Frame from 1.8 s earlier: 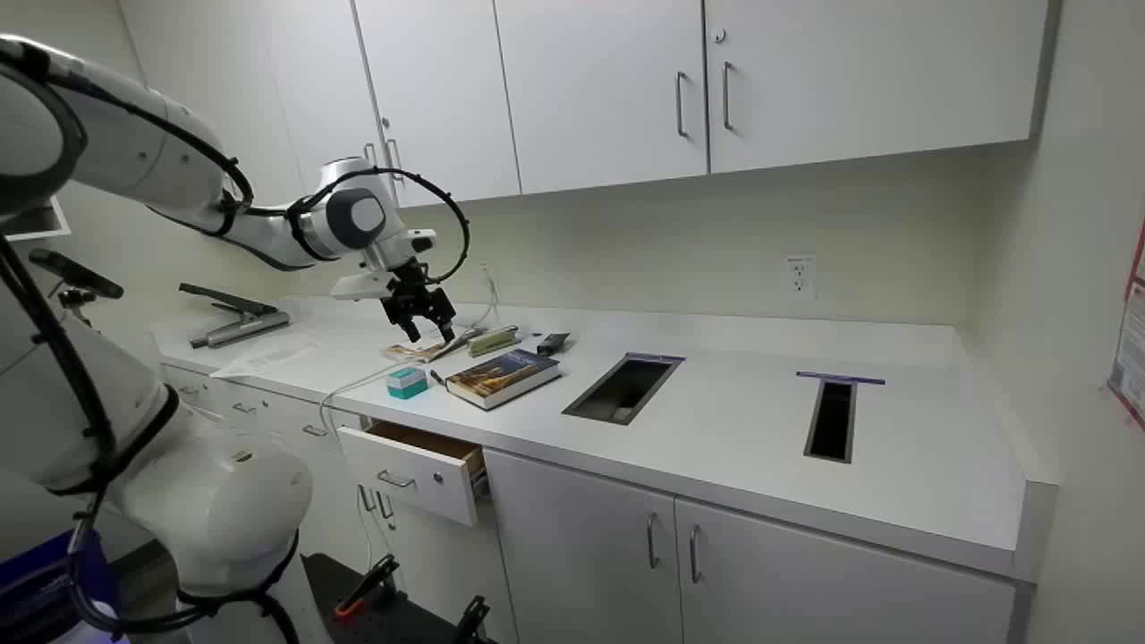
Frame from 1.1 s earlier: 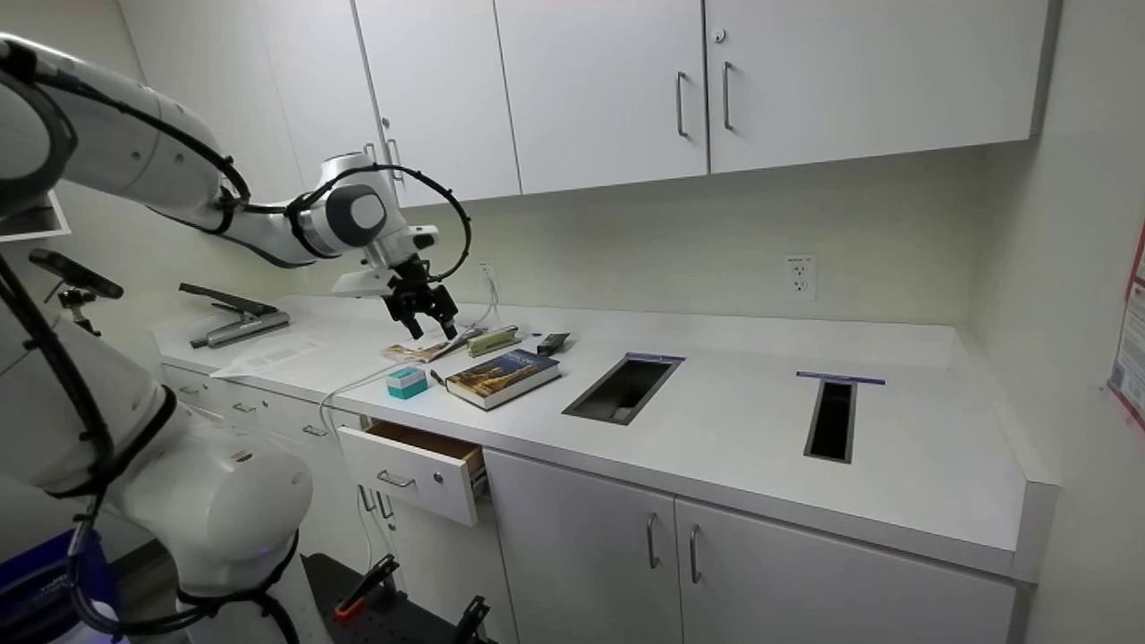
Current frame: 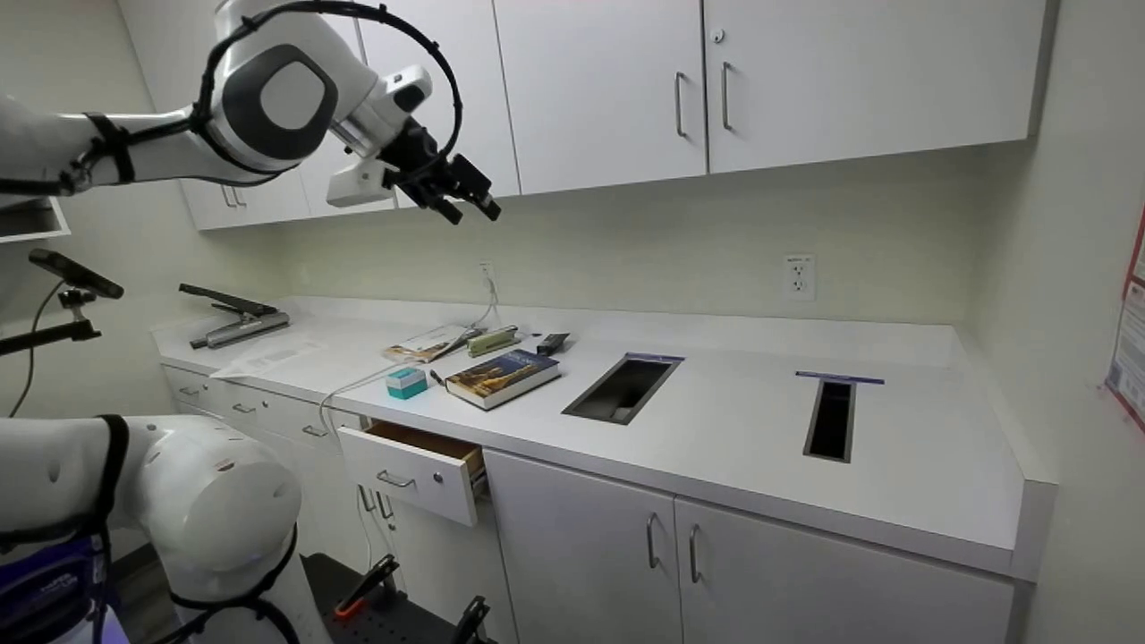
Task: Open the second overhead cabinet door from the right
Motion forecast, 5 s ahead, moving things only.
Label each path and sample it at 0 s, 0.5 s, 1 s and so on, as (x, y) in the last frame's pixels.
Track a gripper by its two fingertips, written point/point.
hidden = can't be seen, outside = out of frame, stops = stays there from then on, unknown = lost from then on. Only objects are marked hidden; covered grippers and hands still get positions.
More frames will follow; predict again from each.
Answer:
gripper: (496, 214)/(460, 219) (517, 183)/(483, 189) (583, 88)/(546, 103) (636, 62)/(589, 75) (647, 50)/(600, 63) (666, 51)/(619, 63) (674, 47)/(626, 60) (691, 77)/(645, 84) (705, 84)/(659, 93) (697, 85)/(652, 95) (682, 87)/(647, 95)

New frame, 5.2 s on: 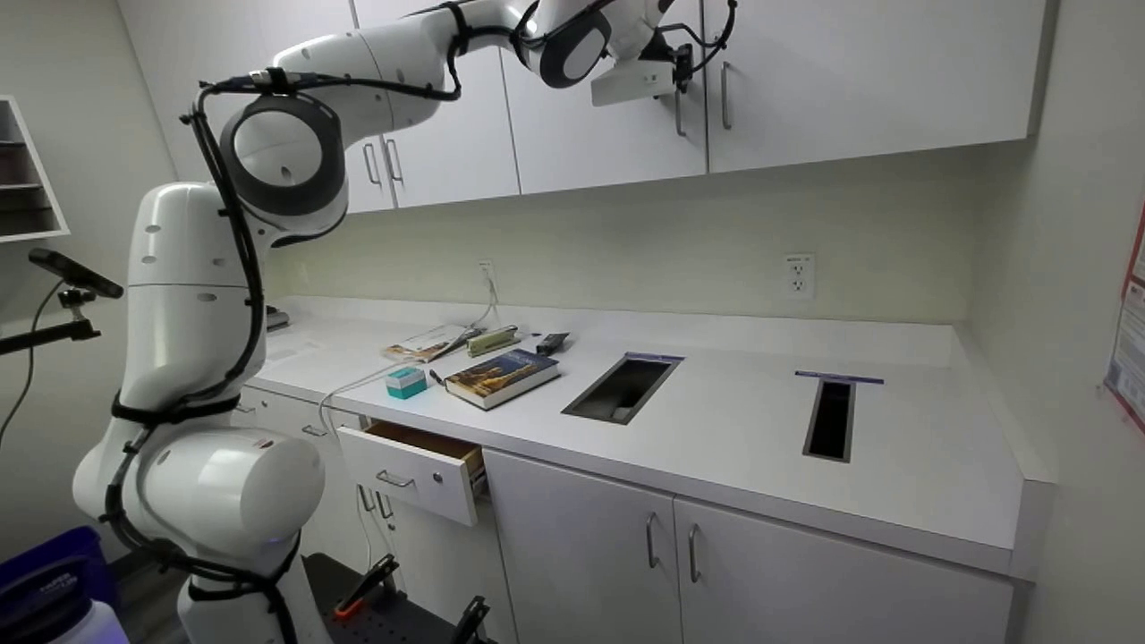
white cabinet door with metal handle: (605, 91) (605, 91) (603, 91) (600, 93) (595, 93) (589, 93) (587, 93) (575, 94) (563, 95) (546, 96) (522, 98)
gripper: (683, 88)/(658, 94) (682, 88)/(678, 89) (682, 87)/(677, 88) (674, 85)/(670, 87) (661, 85)/(656, 86) (645, 84)/(640, 86) (642, 84)/(638, 86) (619, 84)/(615, 86) (594, 86)/(591, 88) (565, 88)/(563, 90) (519, 93)/(518, 95)

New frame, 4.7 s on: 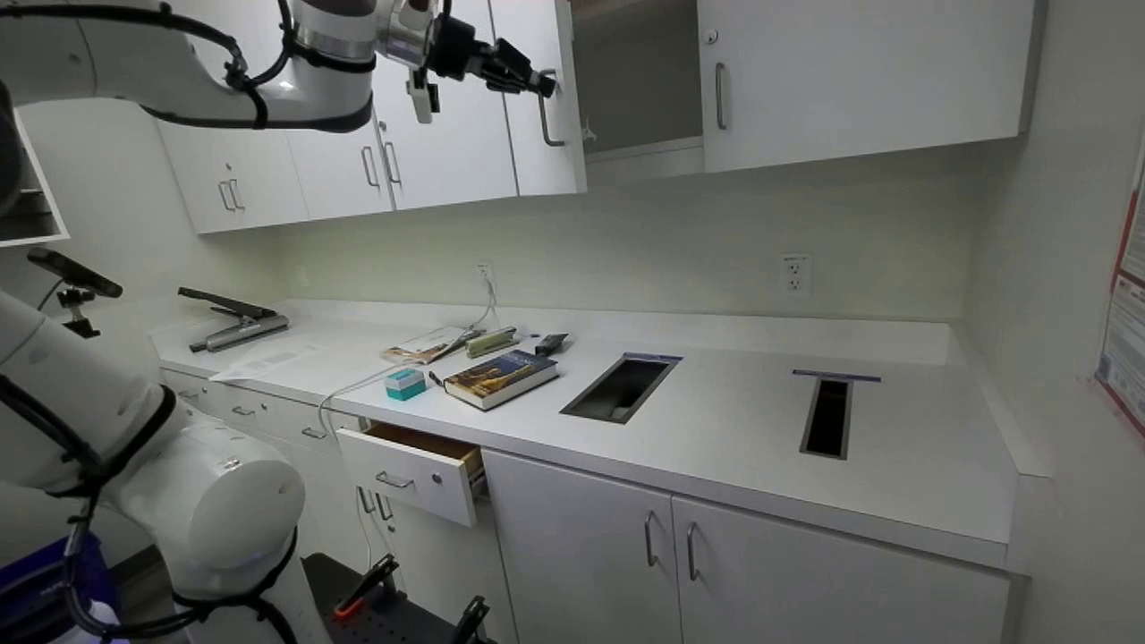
white cabinet door with metal handle: (540, 97) (512, 98) (493, 98) (478, 98) (462, 99) (450, 100) (458, 99) (490, 98) (504, 98) stops
gripper: (550, 89)/(549, 91) (504, 95)/(504, 98) (464, 117)/(462, 135) (450, 121)/(441, 149) (432, 121)/(423, 160) (409, 121)/(409, 168) (417, 117)/(419, 168) (486, 105)/(474, 156) (499, 101)/(479, 151) (463, 79)/(435, 131) (437, 83)/(401, 132)

